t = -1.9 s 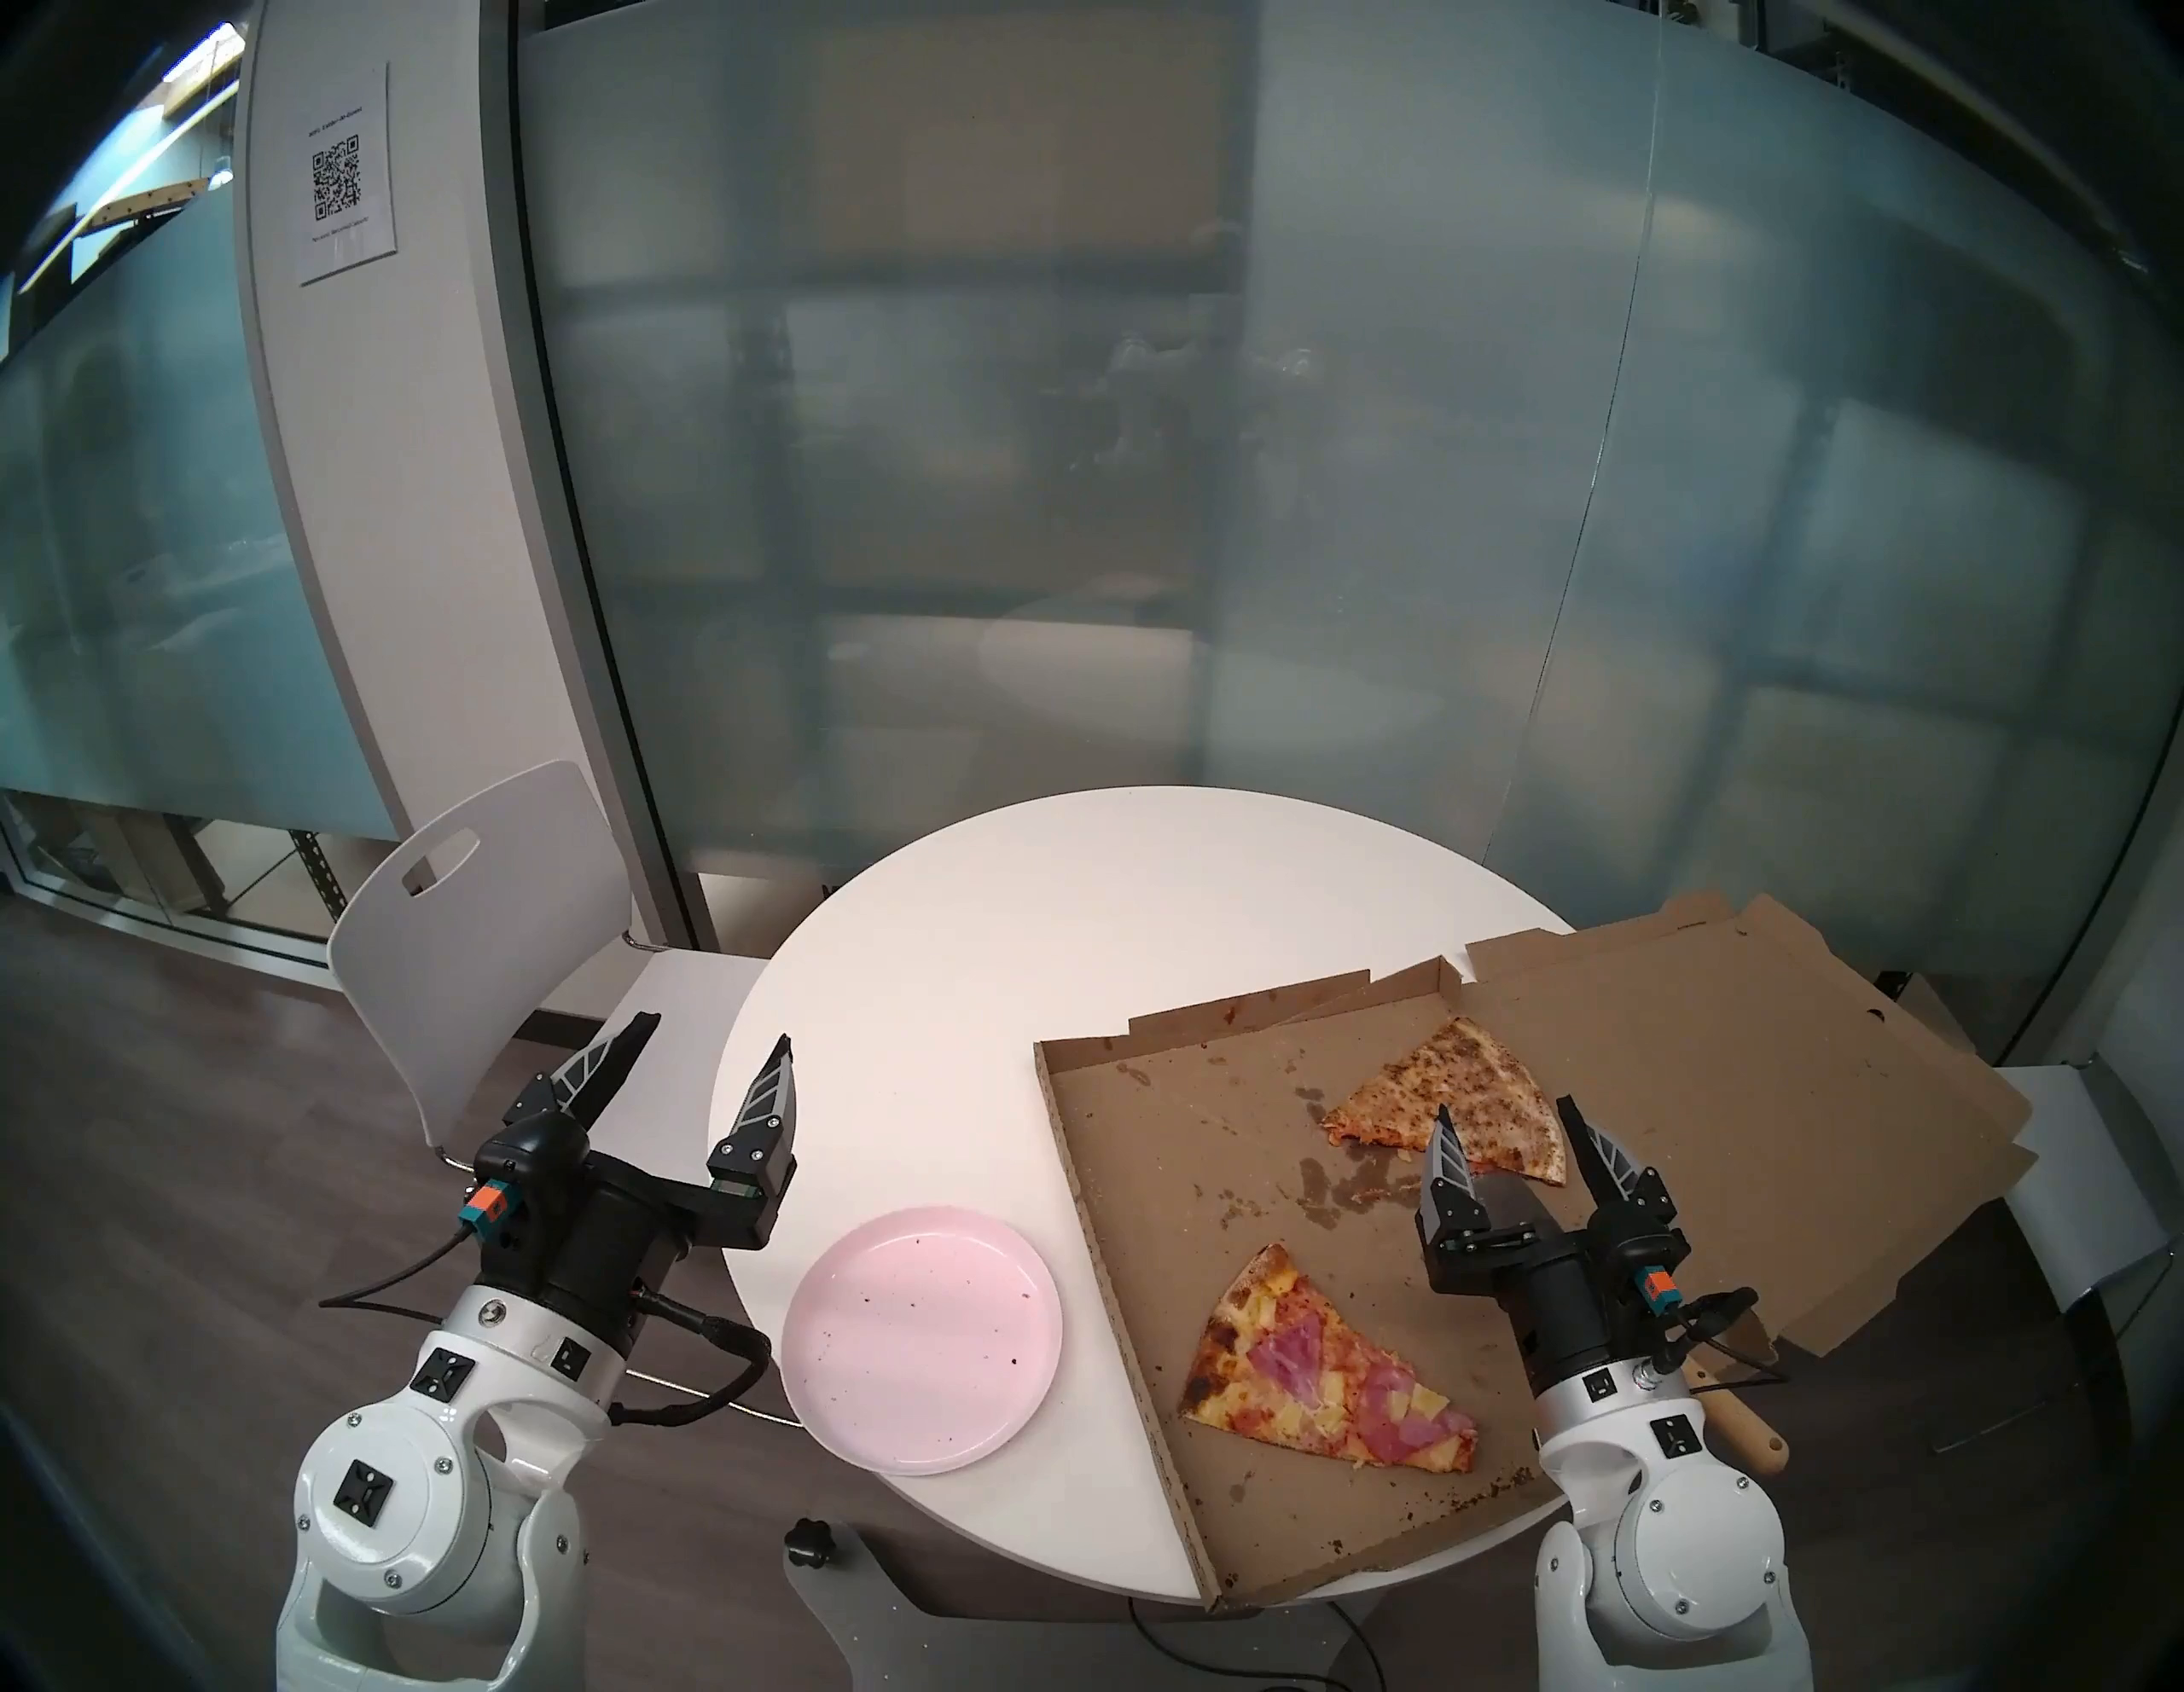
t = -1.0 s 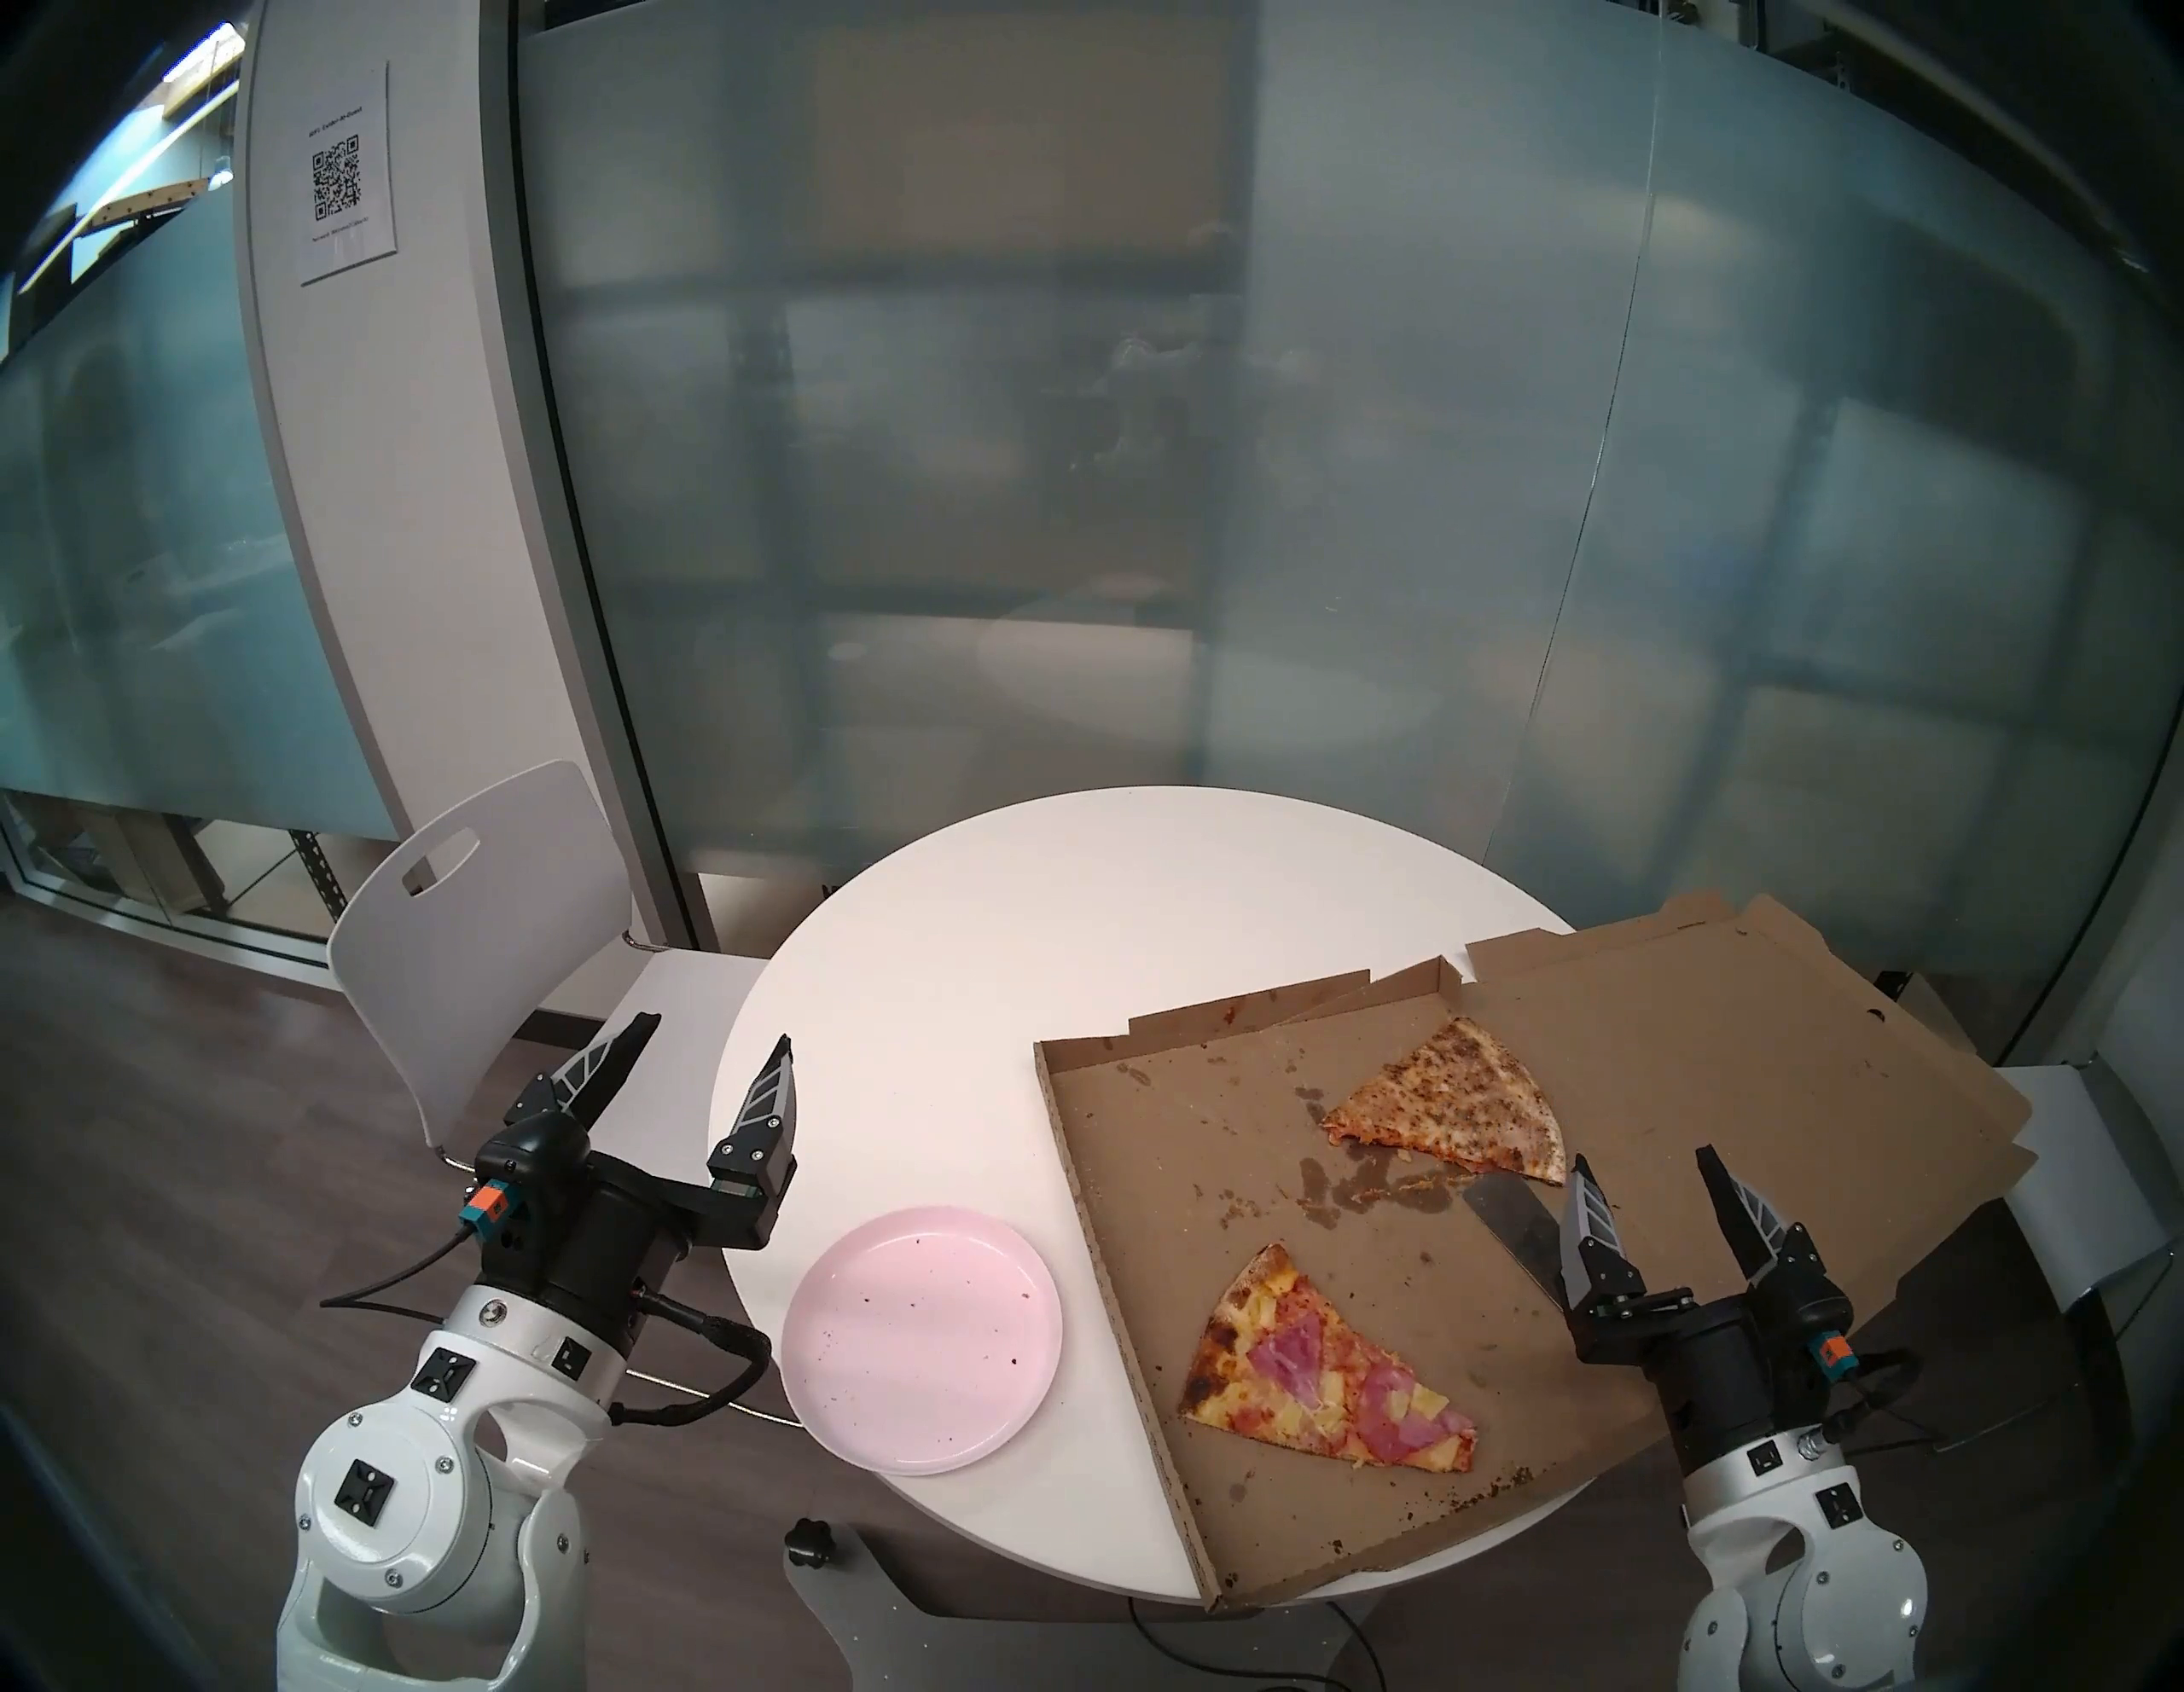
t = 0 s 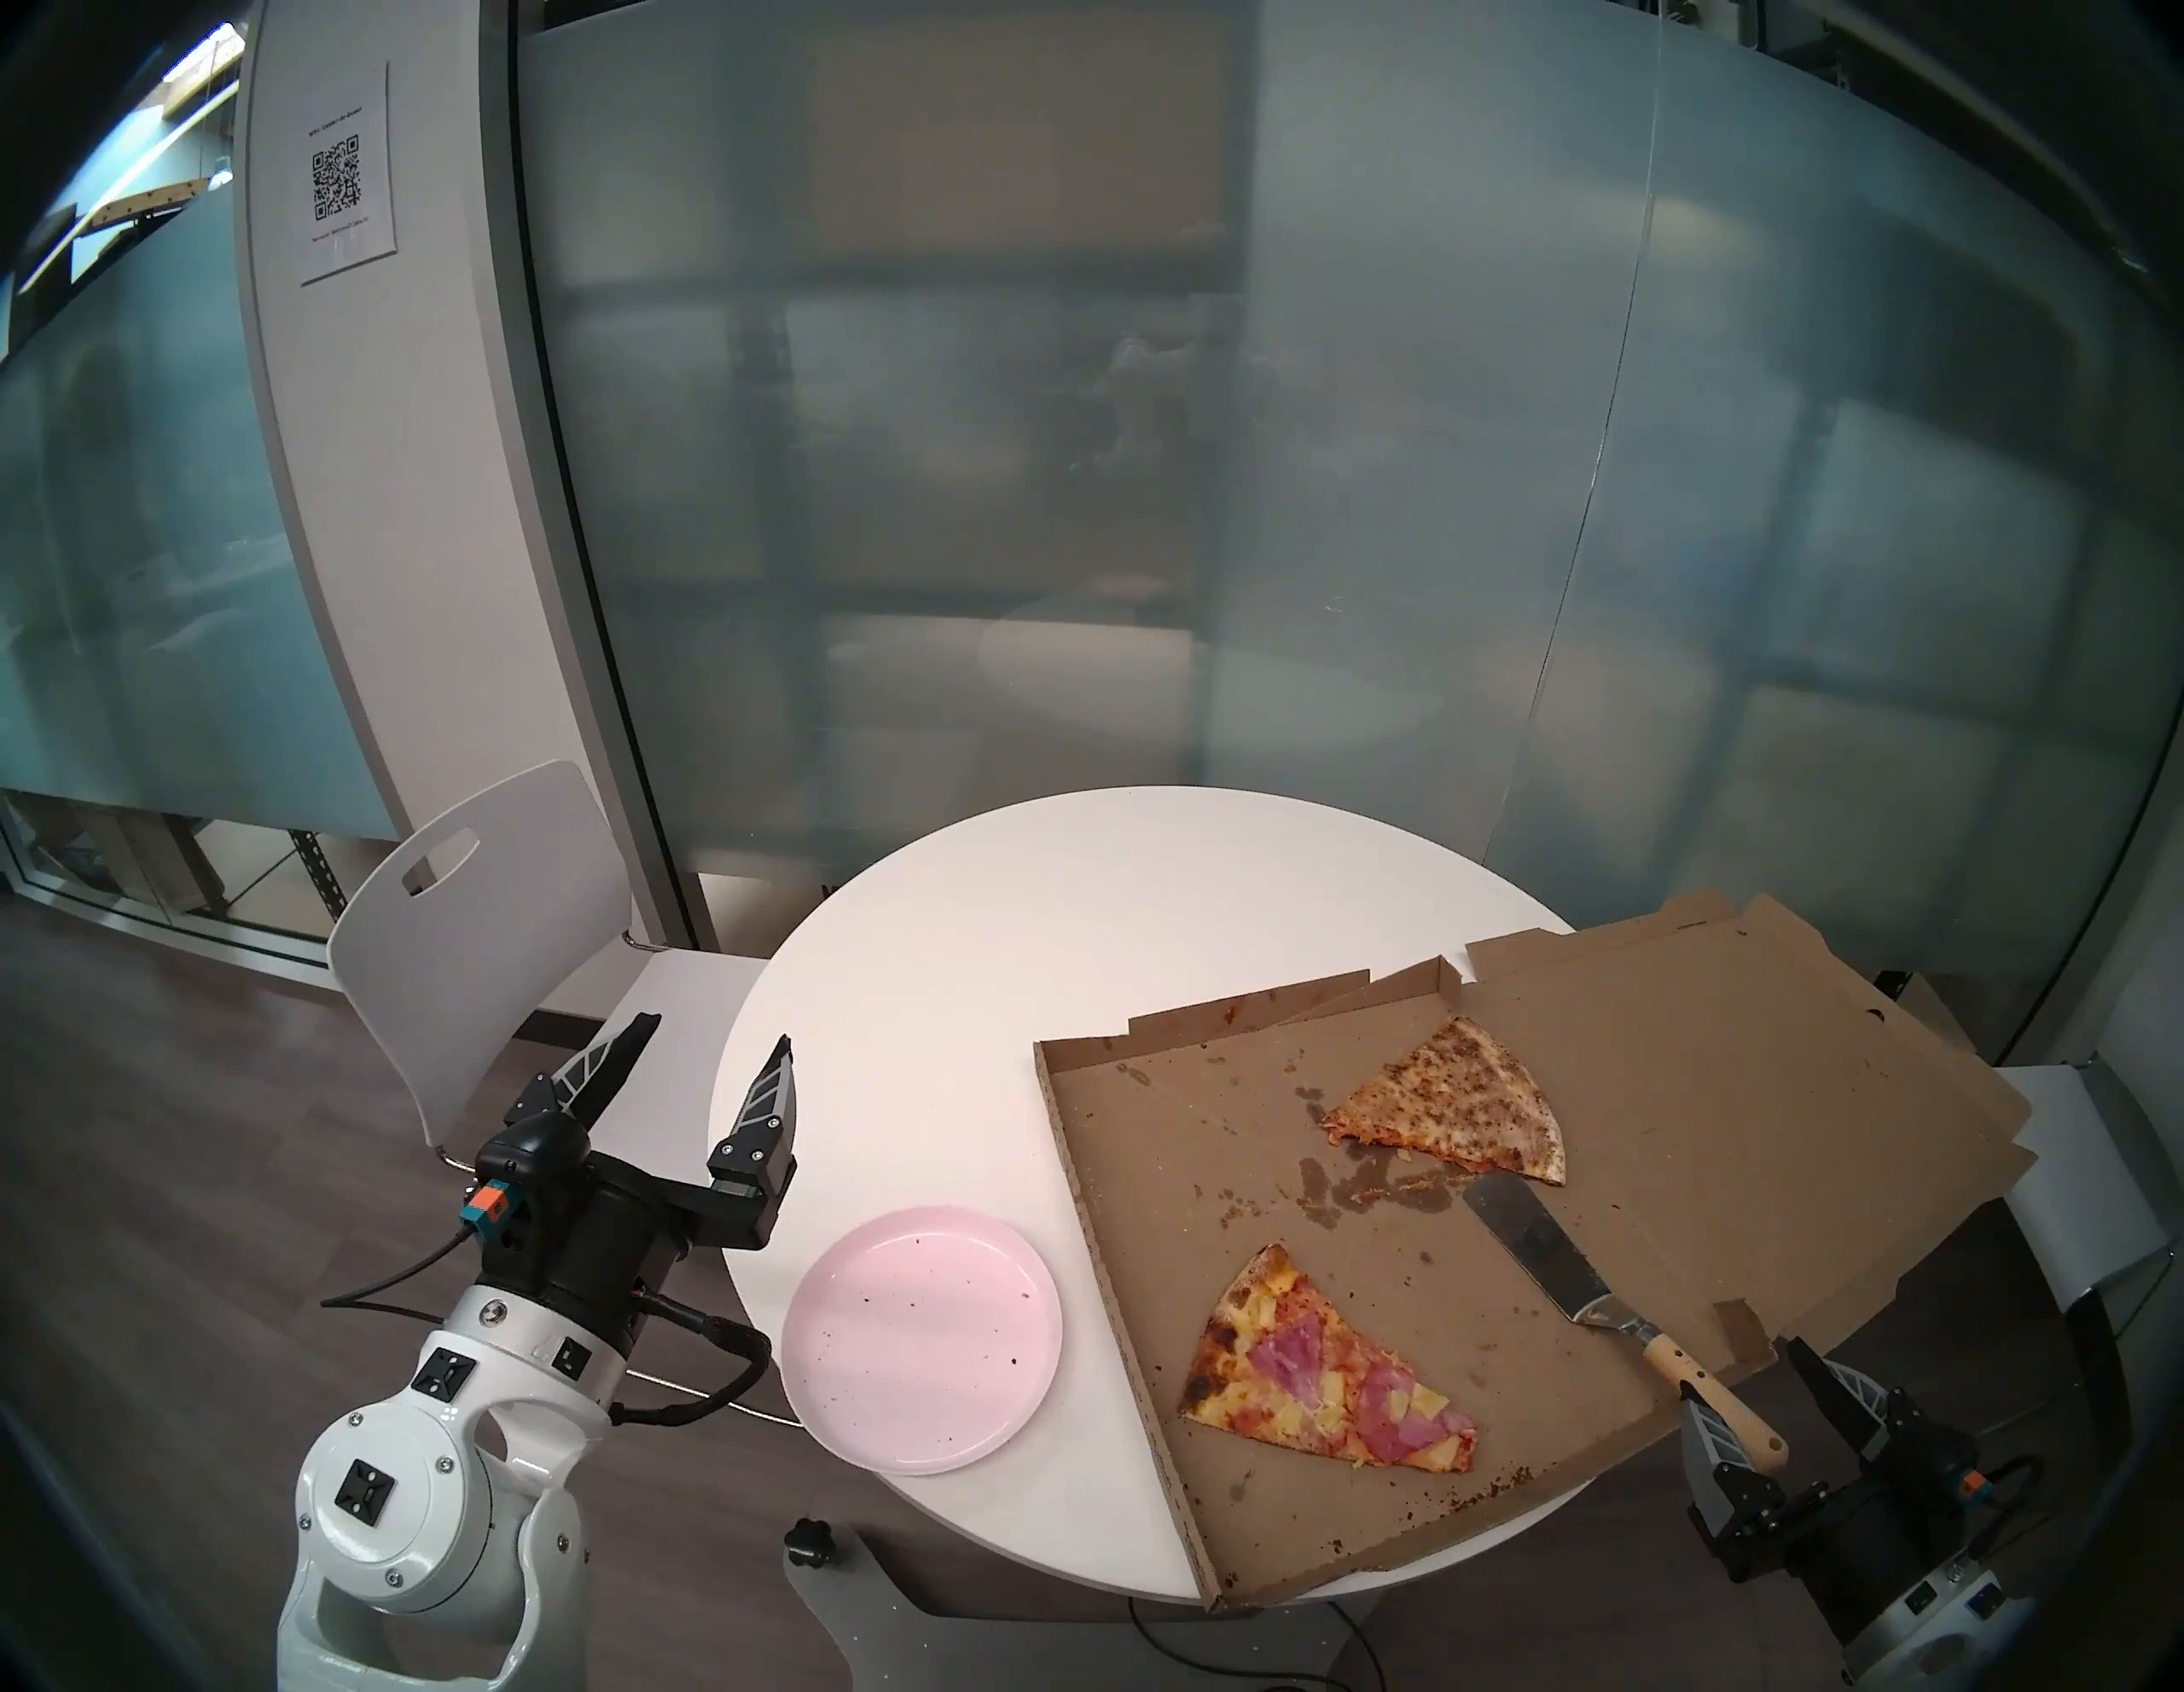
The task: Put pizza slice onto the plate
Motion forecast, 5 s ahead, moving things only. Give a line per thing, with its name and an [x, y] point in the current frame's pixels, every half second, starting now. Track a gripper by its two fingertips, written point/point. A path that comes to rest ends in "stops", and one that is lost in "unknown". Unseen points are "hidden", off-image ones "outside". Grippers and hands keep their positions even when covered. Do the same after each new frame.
robot's right gripper: [1791, 1362]/[1688, 1398] [1770, 1354]/[1676, 1395] [1751, 1353]/[1664, 1391] [1728, 1347]/[1653, 1379] [1734, 1333]/[1665, 1366] [1712, 1331]/[1635, 1370] [1713, 1323]/[1638, 1364] [1718, 1315]/[1645, 1358] [1707, 1305]/[1636, 1349] [1685, 1324]/[1648, 1348] [1690, 1325]/[1667, 1340]

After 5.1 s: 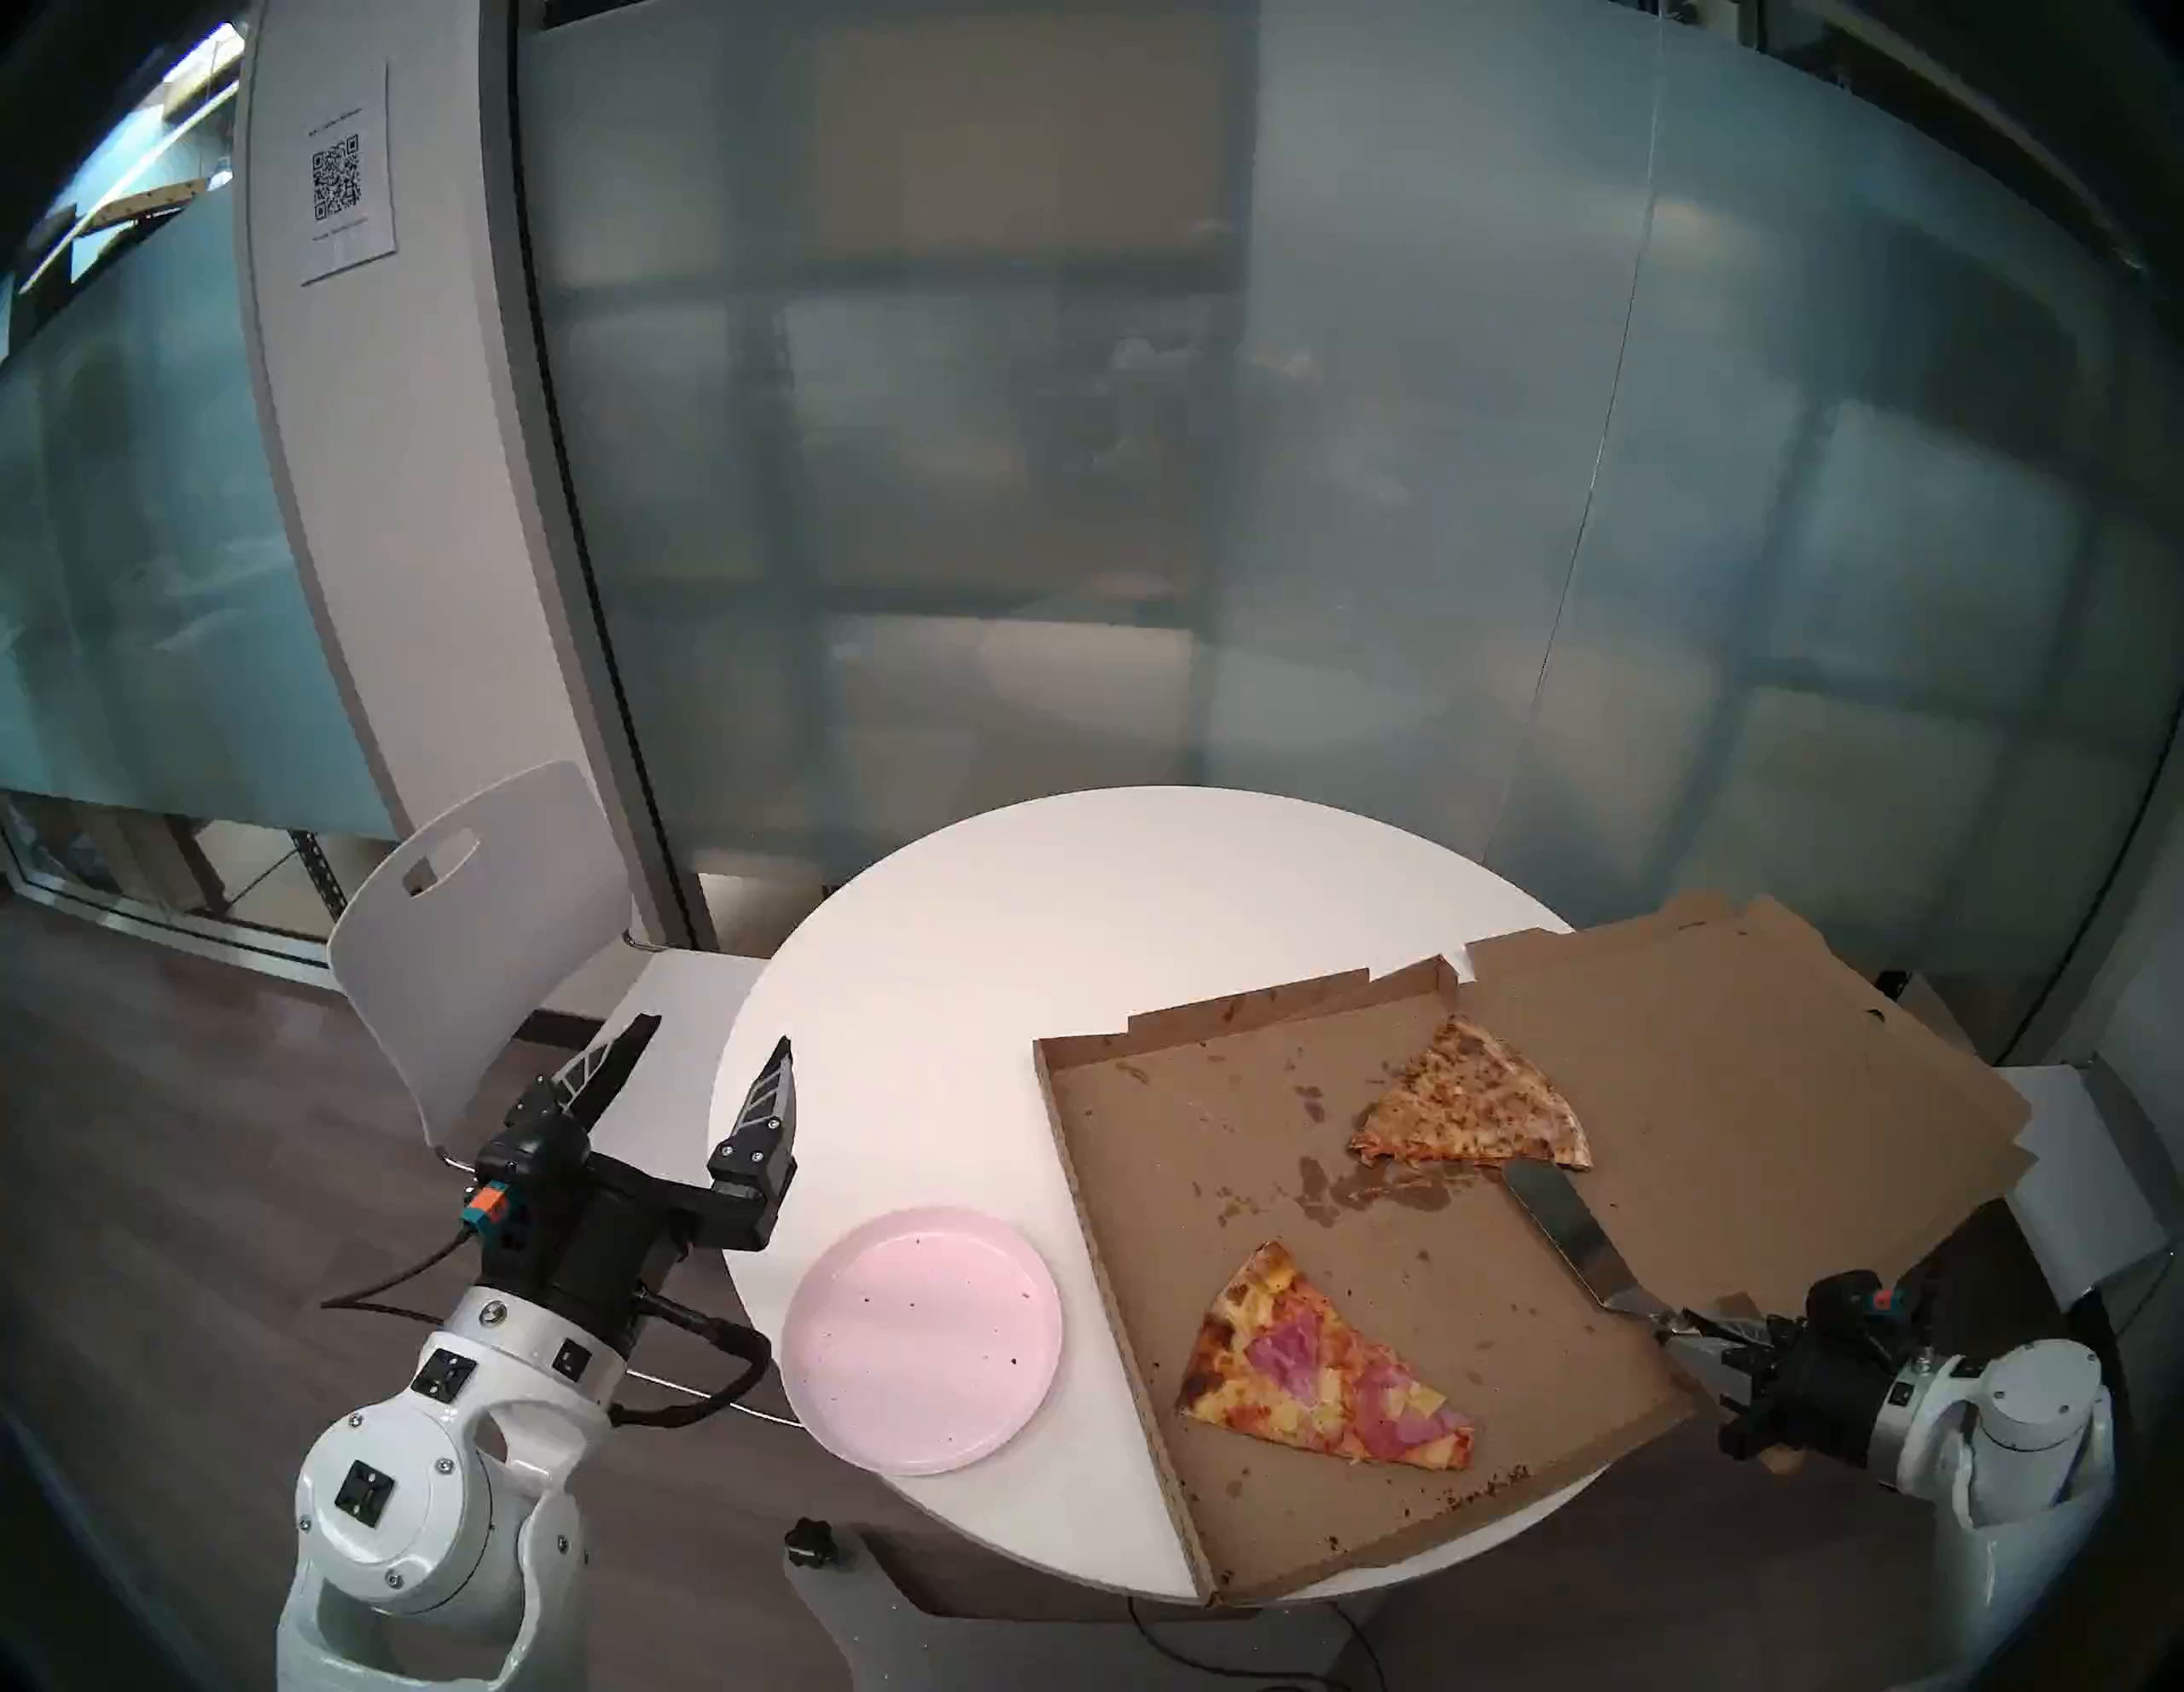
metal spatula with wooden handle: [1645, 1313] [1659, 1330] [1648, 1344] [1604, 1351] [1635, 1361] [1624, 1378] [1600, 1364] [1570, 1362] [1545, 1371] stops
robot's right gripper: [1687, 1331]/[1674, 1340] [1704, 1359]/[1695, 1367] [1694, 1365]/[1685, 1375] [1657, 1377]/[1649, 1389] [1696, 1390]/[1689, 1403] [1686, 1400]/[1681, 1415] [1651, 1377]/[1647, 1391] [1625, 1369]/[1622, 1383] [1597, 1378]/[1596, 1392] [1582, 1387]/[1580, 1401] [1600, 1385]/[1600, 1399]

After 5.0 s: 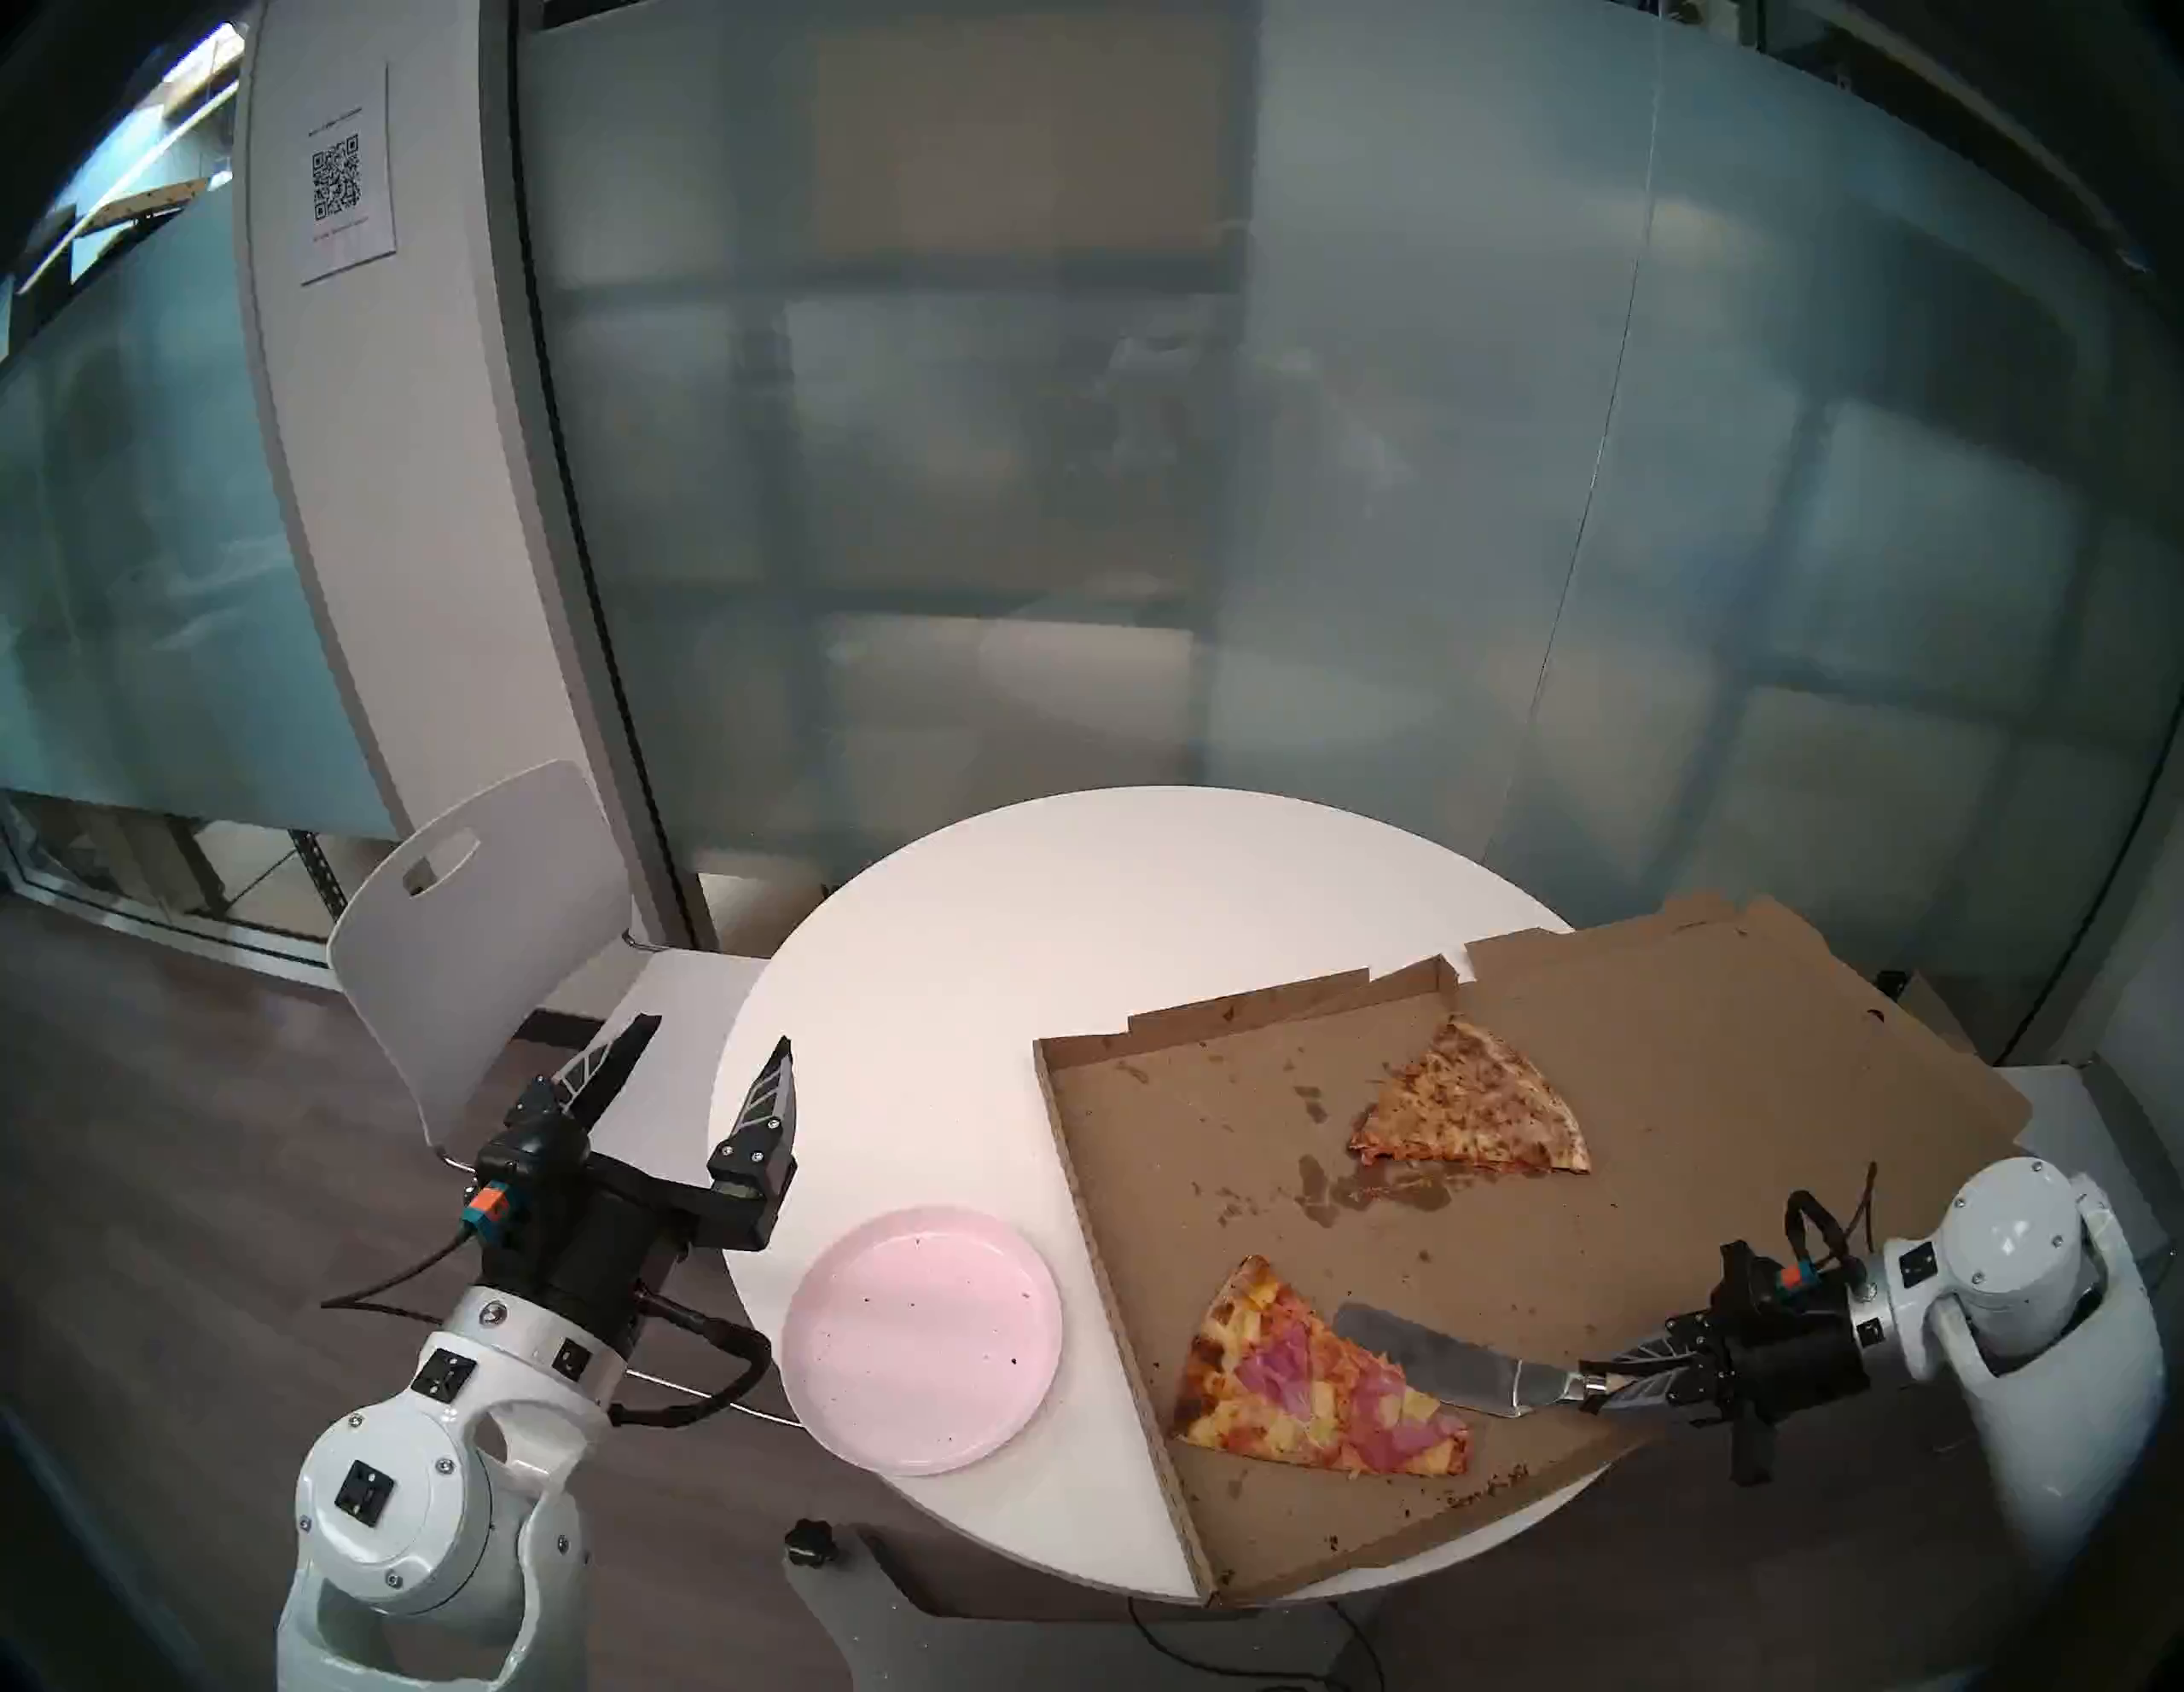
metal spatula with wooden handle: [1539, 1382] [1507, 1391] [1486, 1412] [1475, 1435] [1460, 1445] [1450, 1443] [1458, 1445] [1462, 1434] [1465, 1415] [1465, 1391] [1442, 1354]
ham and pineapple pizza slice: [1304, 1385] [1296, 1387] [1295, 1395] [1299, 1405] [1293, 1407] [1287, 1405] [1289, 1405] [1293, 1391] [1299, 1367] [1301, 1339] [1276, 1296]
robot's right gripper: [1600, 1385]/[1600, 1399] [1558, 1399]/[1558, 1414] [1548, 1410]/[1549, 1425] [1544, 1442]/[1545, 1457] [1520, 1454]/[1521, 1469] [1514, 1446]/[1514, 1461] [1521, 1450]/[1521, 1465] [1529, 1451]/[1528, 1466] [1536, 1427]/[1535, 1443] [1544, 1406]/[1542, 1422] [1527, 1365]/[1526, 1381]

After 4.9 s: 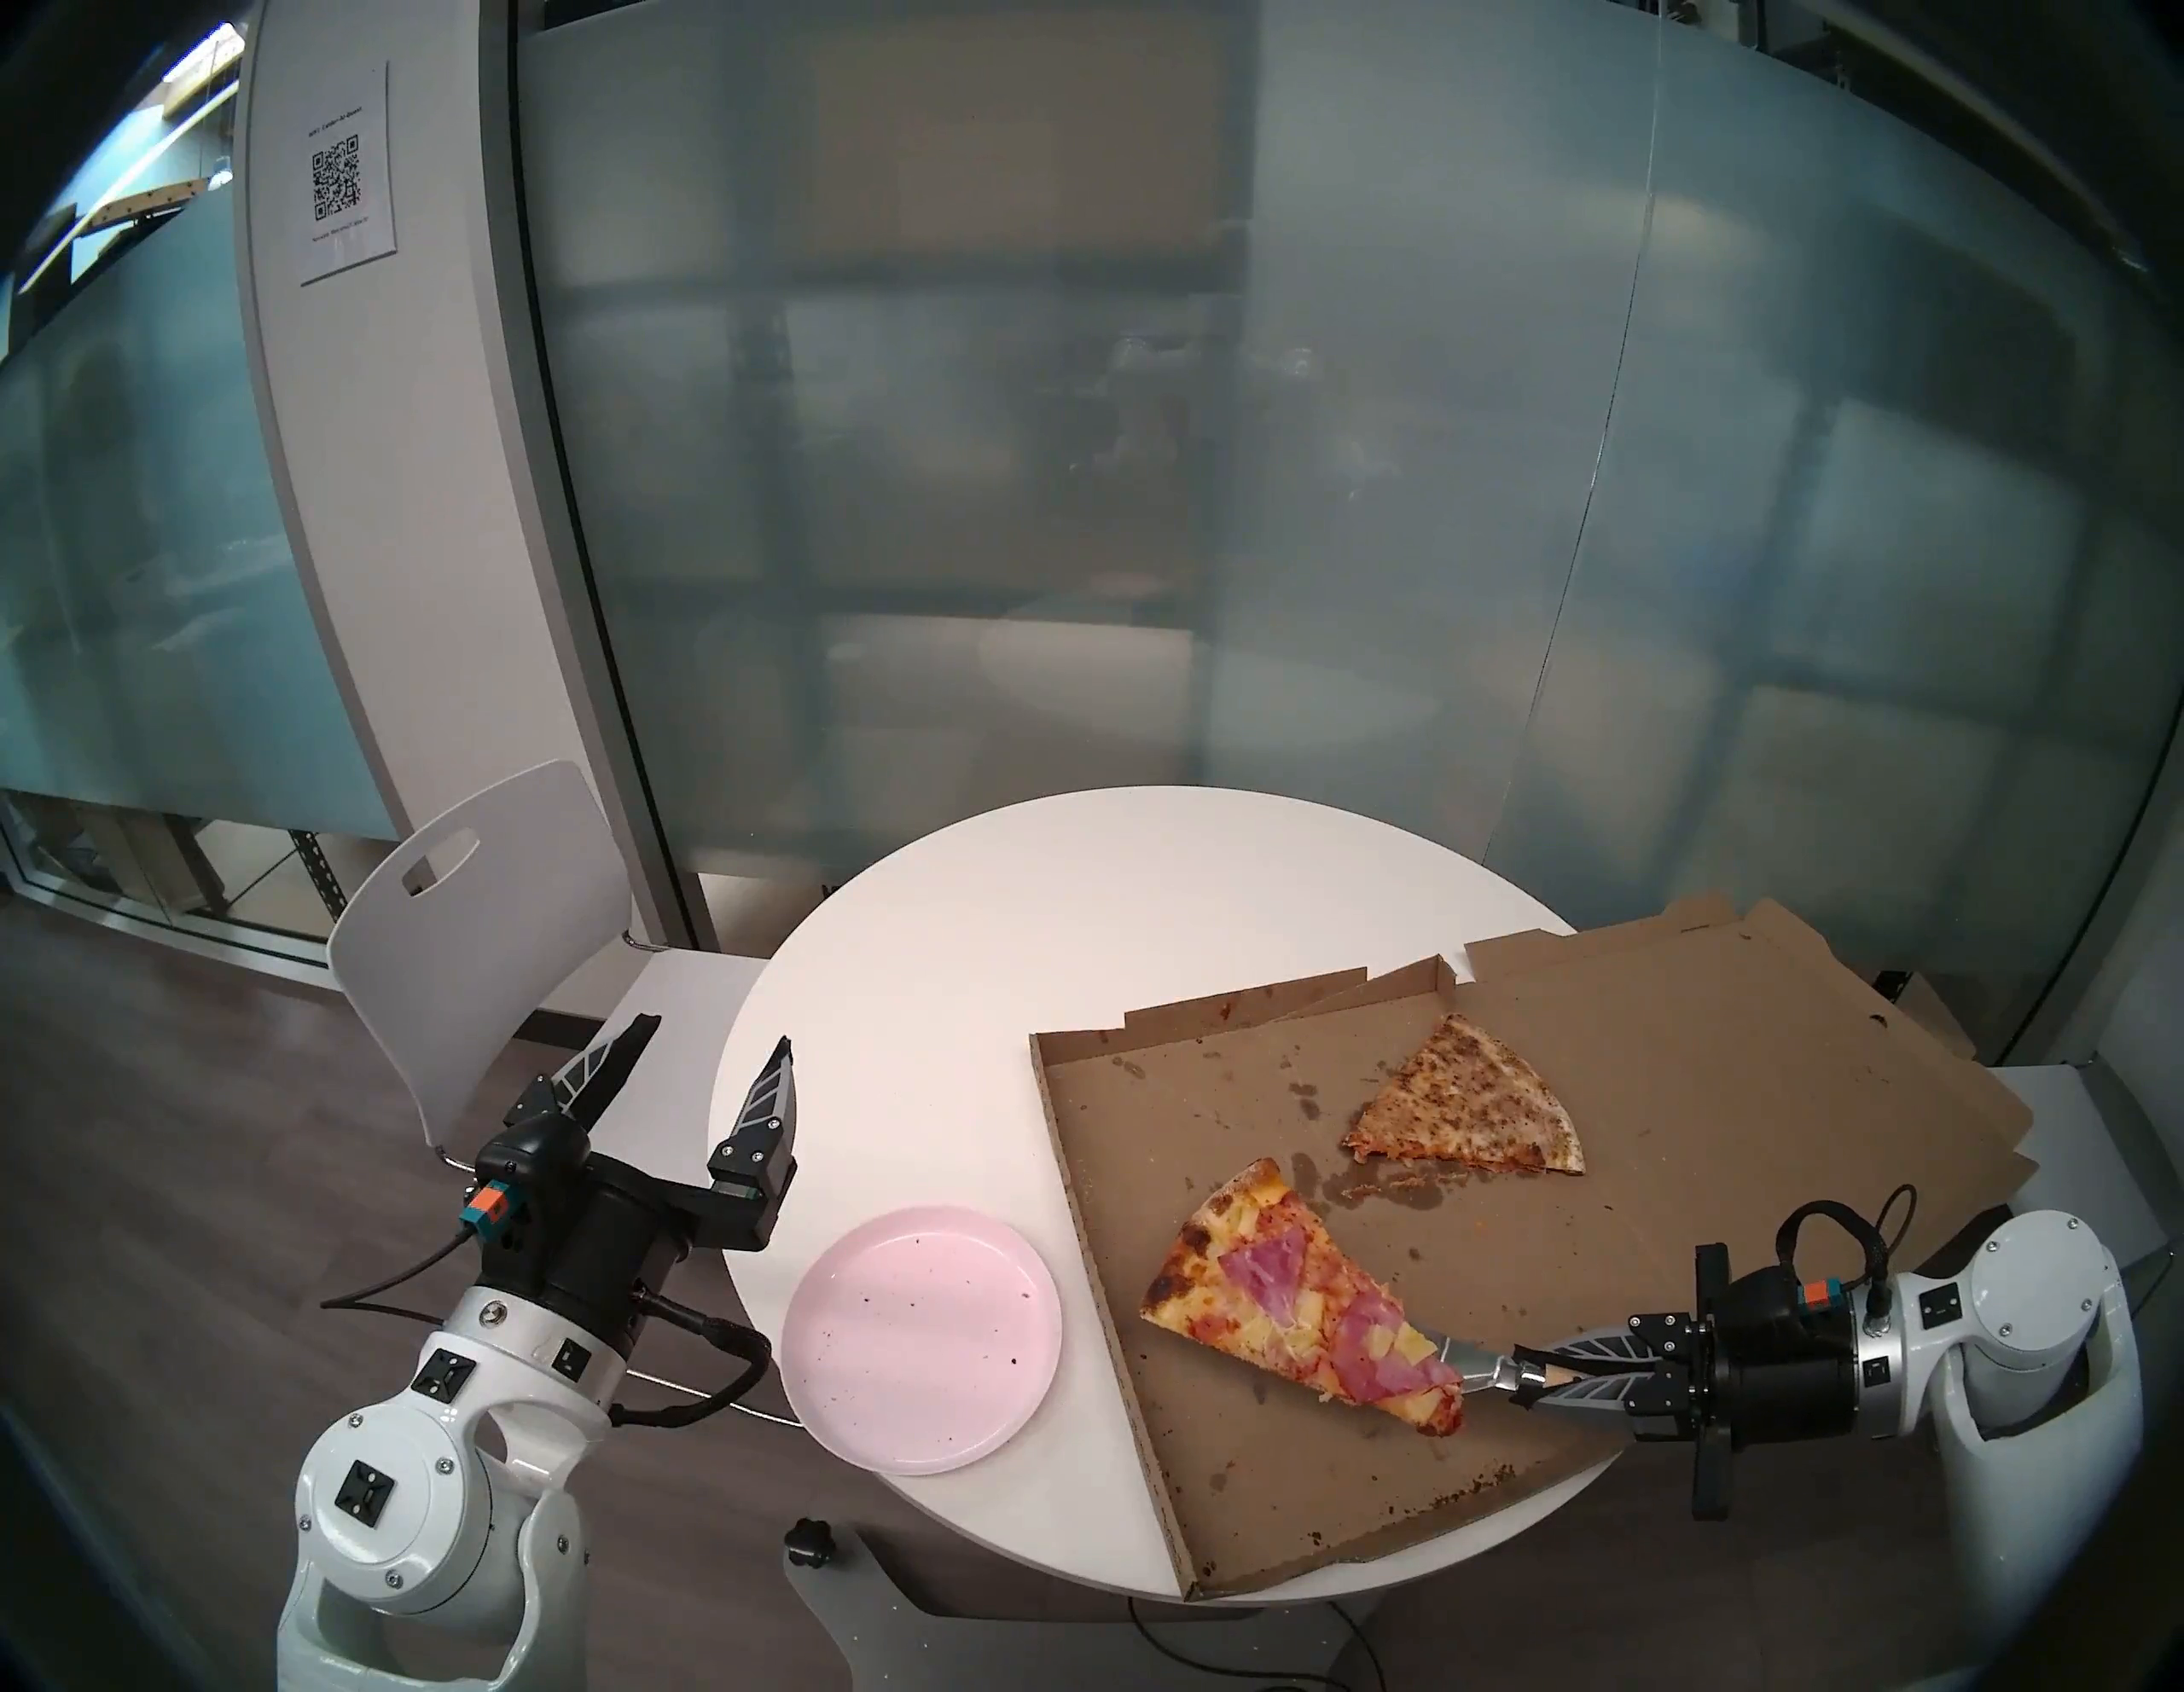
metal spatula with wooden handle: [1454, 1361] [1396, 1327] [1327, 1308] [1252, 1296] [1178, 1302] [1118, 1312] [1076, 1325] [1044, 1332] stops
ham and pineapple pizza slice: [1290, 1303] [1222, 1269] [1150, 1254] [1075, 1245] [994, 1255] [938, 1272] [904, 1289] stops
robot's left gripper: [657, 1028]/[782, 1047] [657, 1028]/[782, 1047] [655, 1026]/[781, 1045] [587, 1003]/[714, 1015] [569, 1000]/[695, 1010] [531, 998]/[655, 1005] [514, 996]/[638, 1001] [518, 1005]/[641, 1011] stops
robot's right gripper: [1534, 1375]/[1532, 1391] [1475, 1336]/[1474, 1353] [1408, 1308]/[1407, 1324] [1332, 1300]/[1331, 1317] [1247, 1304]/[1246, 1320] [1182, 1315]/[1181, 1331] [1136, 1326]/[1135, 1342] [1097, 1334]/[1095, 1349] [1094, 1332]/[1091, 1347] [1108, 1339]/[1105, 1355] [1108, 1344]/[1105, 1360]

